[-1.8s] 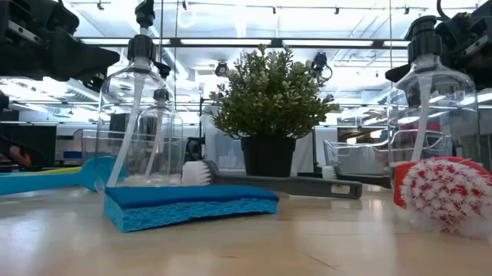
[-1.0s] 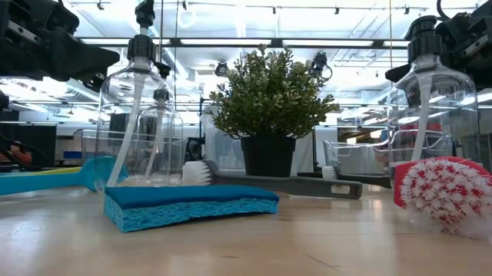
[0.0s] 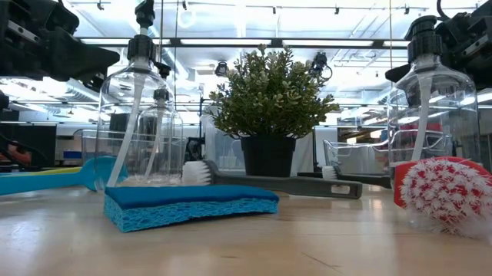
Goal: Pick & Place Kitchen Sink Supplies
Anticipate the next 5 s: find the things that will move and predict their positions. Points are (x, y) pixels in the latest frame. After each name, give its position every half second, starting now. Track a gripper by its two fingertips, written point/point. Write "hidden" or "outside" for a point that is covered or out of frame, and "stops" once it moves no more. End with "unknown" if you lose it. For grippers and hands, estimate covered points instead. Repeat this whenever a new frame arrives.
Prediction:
robot's left gripper: (118, 59)/(118, 59) (118, 59)/(118, 59) (128, 66)/(128, 66) (127, 32)/(127, 32) outside outside outside outside outside outside outside
robot's right gripper: (388, 75)/(387, 76) (388, 75)/(387, 76) (388, 75)/(387, 76) (388, 75)/(387, 76) (388, 38)/(388, 39) (394, 4)/(393, 5) outside outside outside outside outside

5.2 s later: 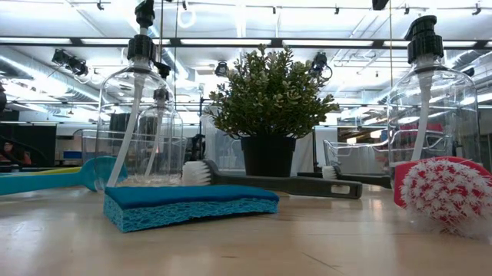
clear soap dispenser bottle with black pump: (160, 133) (160, 133) (160, 133) (160, 133) (160, 133) (160, 133) (160, 130) (160, 123) (158, 105) (157, 101) (156, 105)
robot's left gripper: (174, 3)/outside (185, 18)/outside (185, 46)/(194, 35) (160, 65)/(175, 57) (159, 75)/(175, 67) (152, 80)/(168, 74) (158, 78)/(165, 76) (161, 62)/(167, 59) (159, 39)/(164, 37) (157, 48)/(159, 47) (161, 52)/(163, 51)
robot's right gripper: outside outside outside outside outside outside outside stops

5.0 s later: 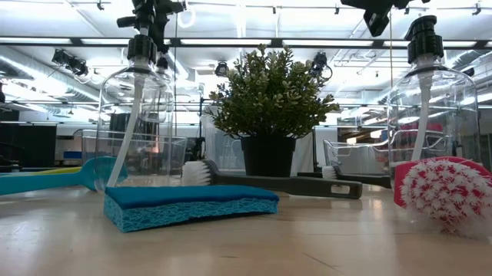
clear soap dispenser bottle with black pump: (156, 105) (159, 119) (161, 125) (157, 127) (152, 129) (145, 121) (129, 107) (117, 110) (116, 121) (113, 134) (111, 136)
robot's left gripper: (161, 52)/(163, 51) (170, 75)/(172, 74) (173, 81)/(175, 81) (173, 97)/(175, 97) (167, 95)/(169, 95) (154, 79)/(156, 79) (135, 64)/(137, 64) (121, 61)/(122, 61) (116, 74)/(118, 74) (114, 89)/(117, 90) (111, 88)/(114, 88)
robot's right gripper: (342, 0)/(342, 1) (342, 1)/(342, 1) (341, 3)/(341, 4) (341, 3)/(341, 4) (341, 2)/(340, 3) (340, 1)/(340, 2) outside outside outside stops

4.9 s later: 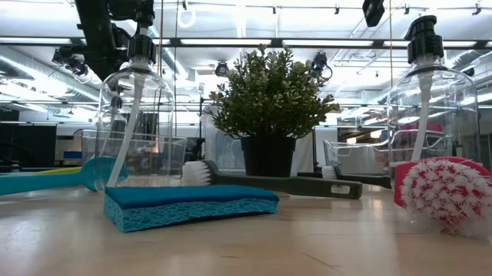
robot's left gripper: (112, 88)/(114, 88) (111, 88)/(114, 89) (108, 87)/(112, 88) (106, 88)/(109, 88) (103, 88)/(108, 89) (100, 86)/(111, 88) (120, 65)/(130, 63) (149, 44)/(155, 35) outside outside outside

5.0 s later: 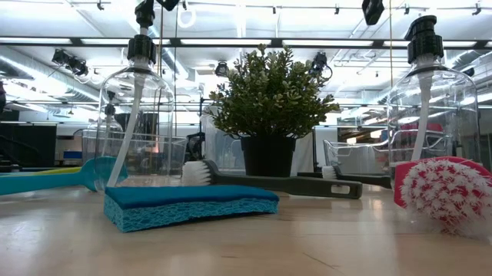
clear soap dispenser bottle with black pump: (137, 117) (137, 117) (137, 117) (137, 117) (135, 117) (135, 117) (143, 107) (166, 84) (188, 61) (179, 79) (170, 91)
robot's left gripper: outside outside (170, 6)/outside (168, 25)/(130, 5) (159, 25)/(136, 13) (155, 25)/(137, 16) (161, 6)/outside outside (189, 2)/outside (184, 33)/(182, 31) (170, 48)/(173, 47)

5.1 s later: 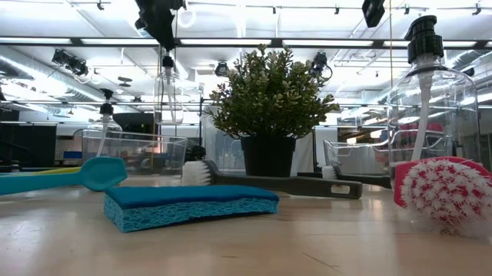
clear soap dispenser bottle with black pump: (168, 93) (166, 109) (164, 124) (161, 140) stops
robot's left gripper: (170, 51)/(173, 50) (166, 77)/(170, 76) (164, 95)/(169, 95) (164, 99)/(168, 98) (163, 99)/(169, 98) (162, 99)/(169, 98) (164, 84)/(176, 80) (192, 55)/(200, 44) (218, 19)/outside outside outside

